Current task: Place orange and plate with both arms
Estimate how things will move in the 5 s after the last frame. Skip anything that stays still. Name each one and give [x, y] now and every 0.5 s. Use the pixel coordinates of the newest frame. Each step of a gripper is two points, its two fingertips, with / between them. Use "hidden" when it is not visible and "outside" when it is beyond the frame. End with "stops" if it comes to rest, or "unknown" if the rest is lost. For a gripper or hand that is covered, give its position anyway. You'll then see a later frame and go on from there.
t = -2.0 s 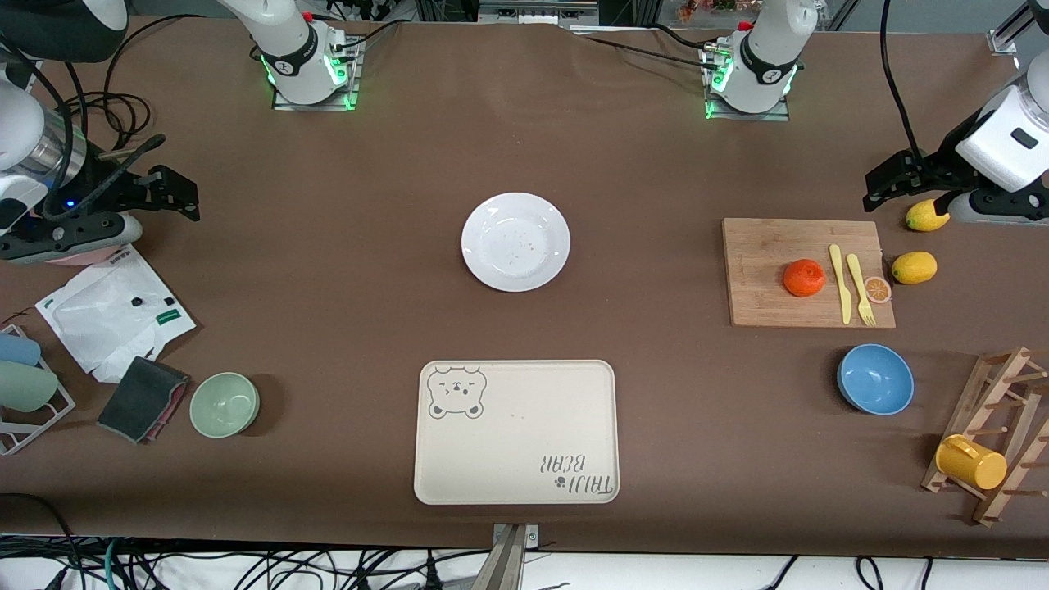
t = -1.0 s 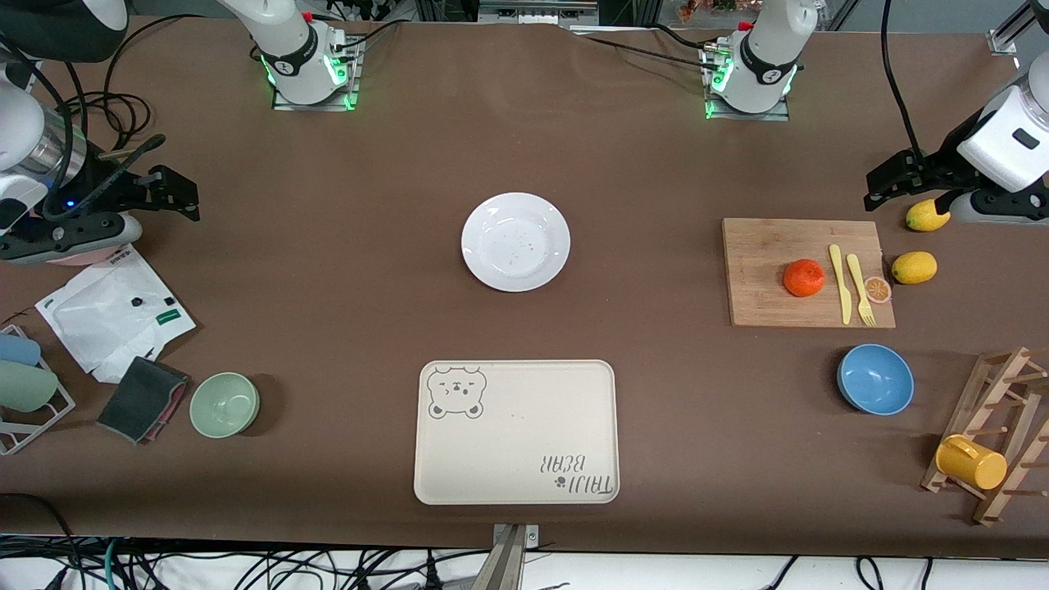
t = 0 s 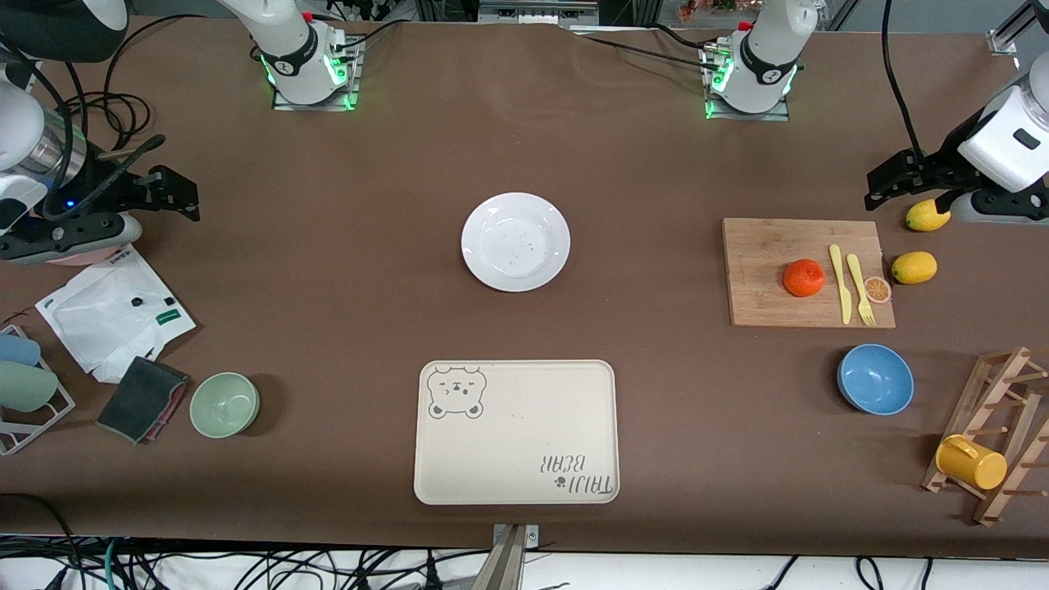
robot's left gripper: [871, 203]/[935, 206] [870, 202]/[934, 205] [870, 202]/[934, 205] [871, 202]/[935, 205] [879, 202]/[943, 203] [868, 215]/[926, 214] [840, 256]/[893, 254] [805, 273]/[852, 273] [790, 277]/[834, 278] [784, 276]/[827, 277] [783, 279]/[820, 280]

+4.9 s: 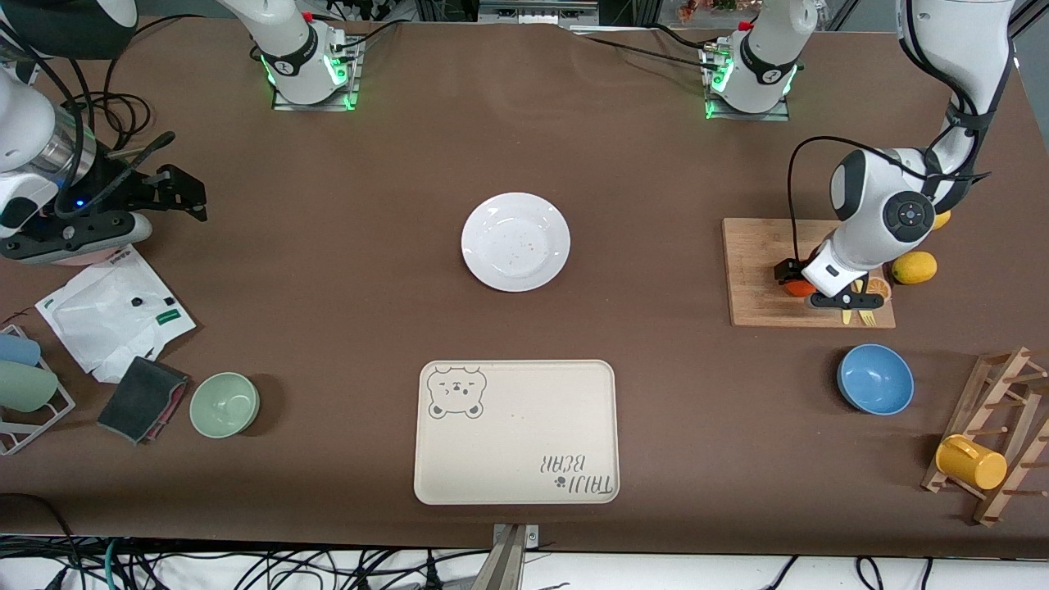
orange: [803, 277] [803, 279] [808, 280] [735, 277] [595, 257] hidden hidden hidden [513, 241] stops
robot's left gripper: [782, 279]/[822, 280] [785, 280]/[820, 281] [789, 279]/[828, 282] [724, 278]/[766, 276] [586, 263]/[623, 252] [520, 231]/[551, 212] [503, 249]/[532, 230] [499, 256]/[533, 234] [541, 263]/[578, 237] [663, 277]/[710, 255] [756, 281]/[812, 272]
robot's right gripper: [135, 232]/[201, 217] [135, 232]/[201, 217] [135, 232]/[201, 217] [132, 232]/[198, 217] [138, 234]/[204, 219] [142, 238]/[207, 222] [142, 238]/[207, 223] [142, 239]/[207, 223] [143, 239]/[208, 223] [148, 239]/[214, 222] [159, 238]/[222, 221]

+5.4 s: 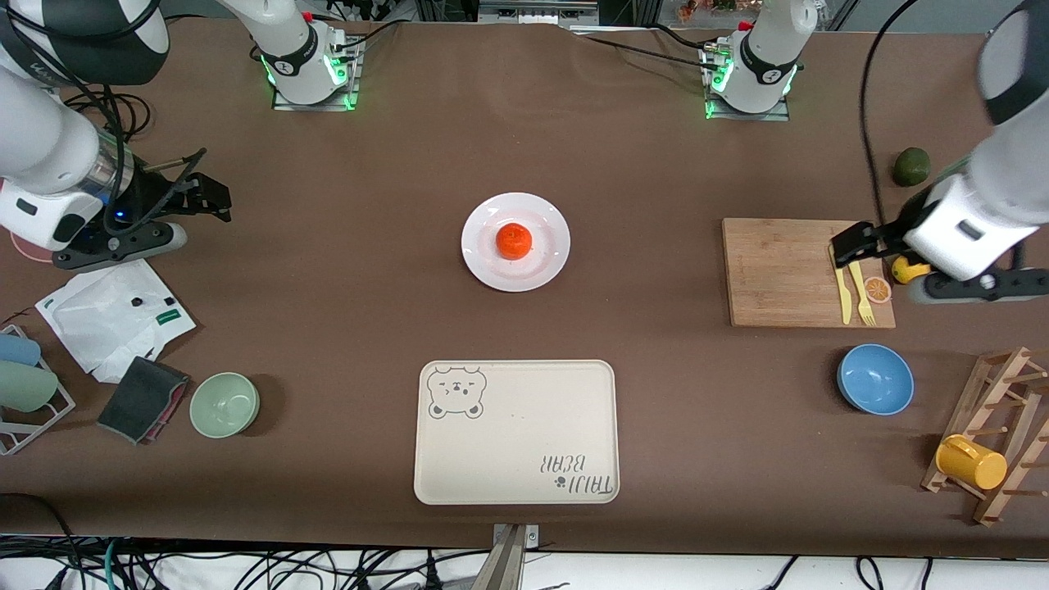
robot's left gripper: [839, 259]/[905, 256] [893, 230]/[964, 242] [887, 237]/[955, 242] [889, 224]/[952, 225] [877, 220]/[941, 222] [881, 221]/[945, 222] [886, 222]/[950, 224] [895, 231]/[960, 231] stops
robot's right gripper: [163, 233]/[225, 217] [201, 241]/[254, 225] [276, 252]/[319, 236] [337, 241]/[369, 228] [371, 243]/[396, 232] [415, 242]/[438, 231] [430, 240]/[452, 229] [449, 238]/[471, 229] [462, 237]/[481, 229] [467, 237]/[481, 230] [472, 237]/[481, 233]

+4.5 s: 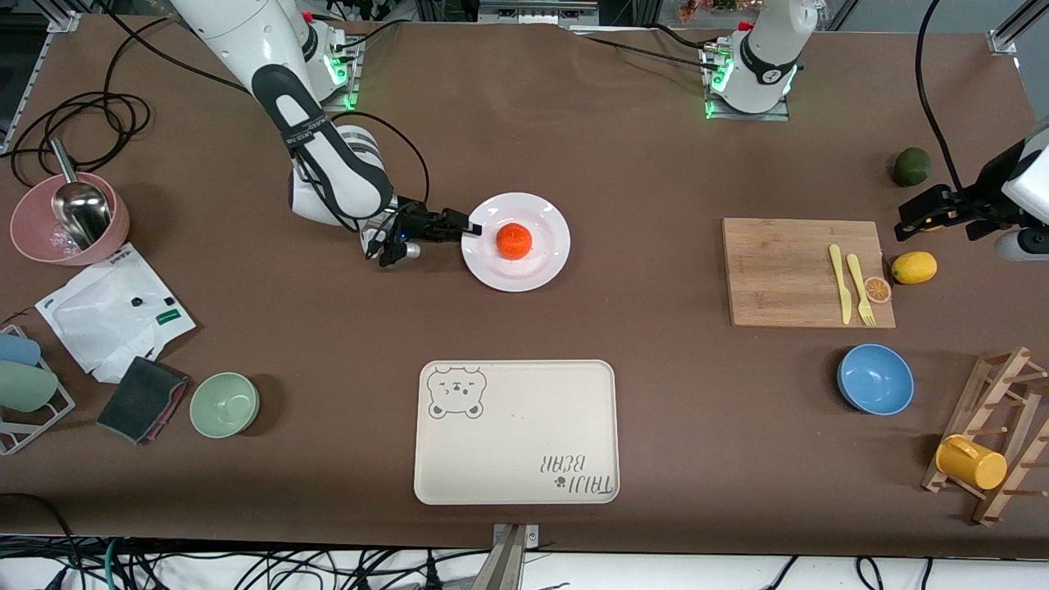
orange: [513, 241] [515, 241] [518, 241] [519, 245] [523, 268] [526, 300] [526, 347] [520, 398] [521, 413] stops
white plate: [515, 241] [516, 241] [519, 241] [521, 245] [524, 269] [528, 301] [529, 347] [521, 398] [522, 413] stops
robot's right gripper: [467, 237]/[481, 230] [472, 237]/[480, 233] [475, 235]/[478, 234] [477, 238]/[478, 238] [477, 257]/[478, 257] [485, 276]/[486, 276] [488, 326]/[489, 326] [478, 375]/[479, 375] [482, 391]/[483, 392] stops

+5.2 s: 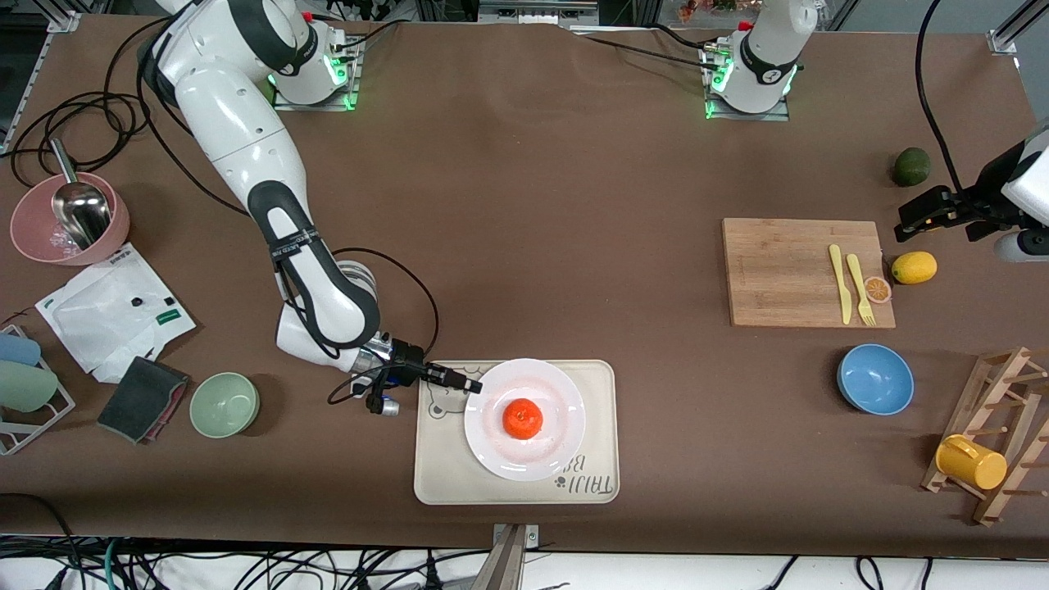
robot's right gripper: [476, 386]/[482, 388] [458, 375]/[466, 376] [408, 351]/[431, 349] [340, 316]/[367, 307] [246, 286]/[283, 266] [153, 248]/[209, 229] [135, 224]/[198, 207] stops

